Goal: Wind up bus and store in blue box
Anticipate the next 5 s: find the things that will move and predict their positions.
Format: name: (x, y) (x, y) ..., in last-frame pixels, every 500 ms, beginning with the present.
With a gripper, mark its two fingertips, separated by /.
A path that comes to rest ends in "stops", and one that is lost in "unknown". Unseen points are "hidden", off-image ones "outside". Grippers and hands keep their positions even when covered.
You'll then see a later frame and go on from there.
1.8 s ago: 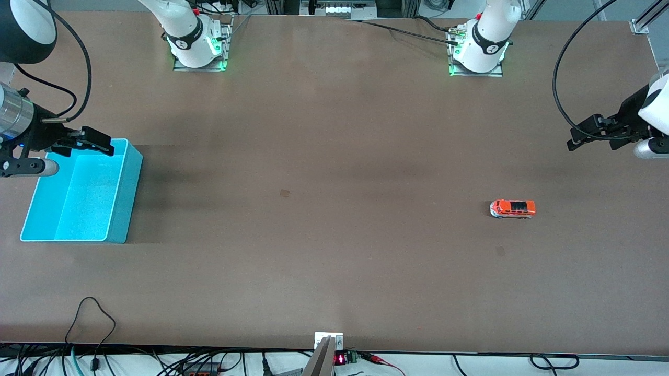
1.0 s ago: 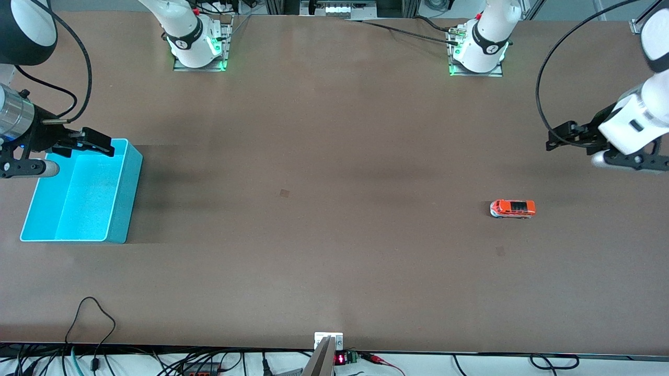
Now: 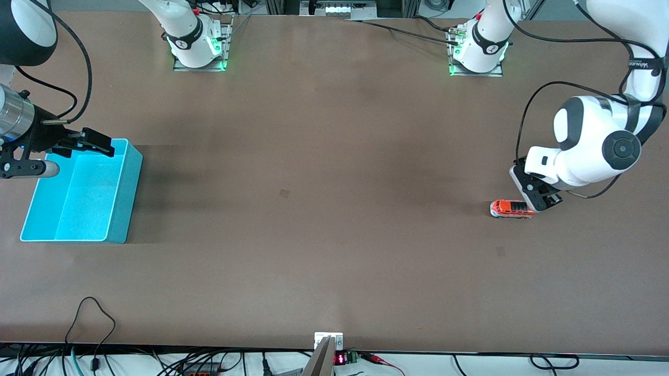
orange toy bus: (512, 209) (512, 209) (512, 209) (512, 209) (512, 209) (512, 209) (512, 209) (517, 208) (536, 202) (556, 196) (551, 191)
robot's left gripper: (515, 174)/(531, 200) (517, 185)/(524, 213) (516, 191)/(520, 218) (515, 194)/(519, 220) (513, 196)/(516, 219) (512, 201)/(514, 216) (512, 201)/(514, 216) (517, 201)/(520, 215) (544, 198)/(546, 213) (571, 193)/(574, 208) (569, 180)/(570, 207)

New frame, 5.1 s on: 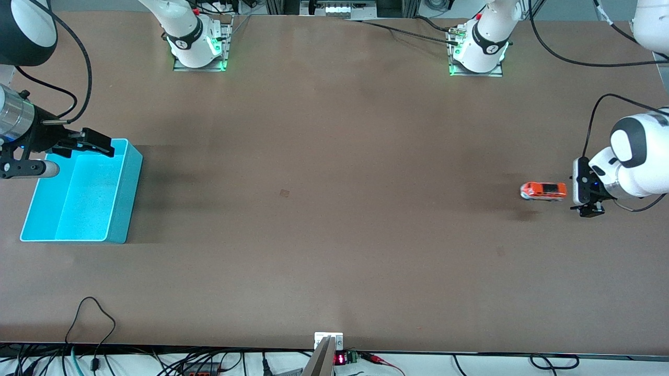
orange toy bus: (544, 191) (463, 187) (347, 181) (203, 174) (167, 171) (160, 170) stops
robot's left gripper: (572, 179)/(573, 207) (574, 171)/(573, 201) (558, 176)/(564, 208) (544, 182)/(562, 212) (556, 193)/(588, 216) (564, 189)/(605, 193) (575, 172)/(614, 172) (576, 172)/(615, 171) (569, 163)/(608, 161) (565, 155)/(604, 155) (568, 147)/(607, 146)
robot's right gripper: (72, 154)/(111, 153) (72, 154)/(111, 153) (72, 154)/(111, 153) (72, 154)/(111, 153) (73, 154)/(112, 153) (92, 151)/(129, 148) (105, 157)/(137, 146) (125, 151)/(152, 135) (135, 169)/(152, 146) (147, 179)/(156, 155) (153, 182)/(161, 159)

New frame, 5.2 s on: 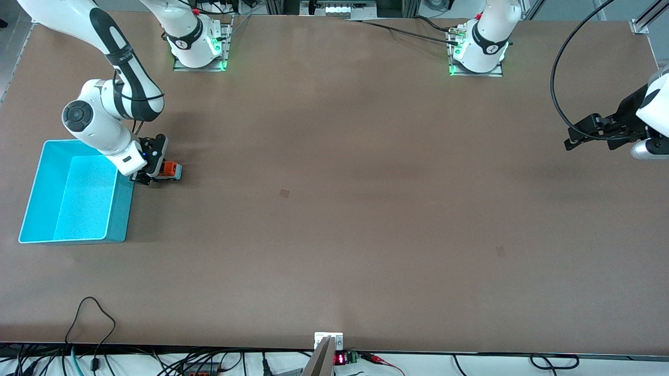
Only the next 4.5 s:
orange toy bus: (160, 170) (157, 180) (139, 189) (97, 186) (81, 173) (93, 168) (96, 168) stops
robot's right gripper: (155, 181)/(161, 161) (153, 182)/(160, 169) (134, 193)/(149, 183) (81, 185)/(100, 181) (72, 169)/(89, 169) (93, 168)/(108, 169) (85, 168)/(110, 170) (48, 172)/(79, 174) (31, 152)/(68, 150) (44, 141)/(83, 141)

